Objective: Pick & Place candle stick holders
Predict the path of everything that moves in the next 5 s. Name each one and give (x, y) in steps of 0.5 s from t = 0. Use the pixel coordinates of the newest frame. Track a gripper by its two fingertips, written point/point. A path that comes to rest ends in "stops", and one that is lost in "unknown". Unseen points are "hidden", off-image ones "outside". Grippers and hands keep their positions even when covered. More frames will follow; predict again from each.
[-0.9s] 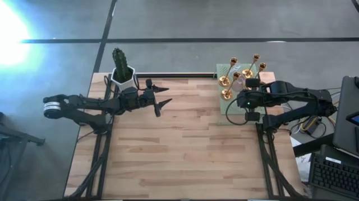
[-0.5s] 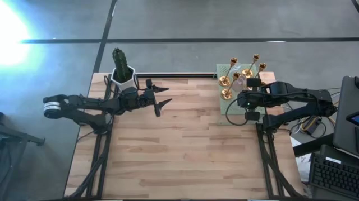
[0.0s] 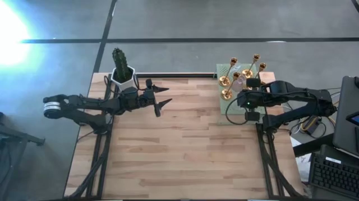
robot's right gripper: (243, 100)/(243, 99) (244, 97)/(245, 95) (244, 99)/(245, 91) (245, 115)/(245, 106) (260, 131)/(260, 131) (267, 138)/(267, 138) (257, 148)/(257, 148) (242, 145)/(242, 145) (237, 143)/(237, 143) (231, 136)/(231, 136) (229, 133)/(229, 133)

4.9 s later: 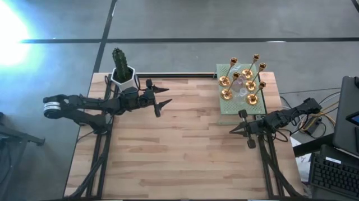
robot's left gripper: (168, 89)/(172, 98) (168, 89)/(172, 98) (168, 89)/(171, 98) (149, 108)/(148, 117) (141, 117)/(139, 127) stops

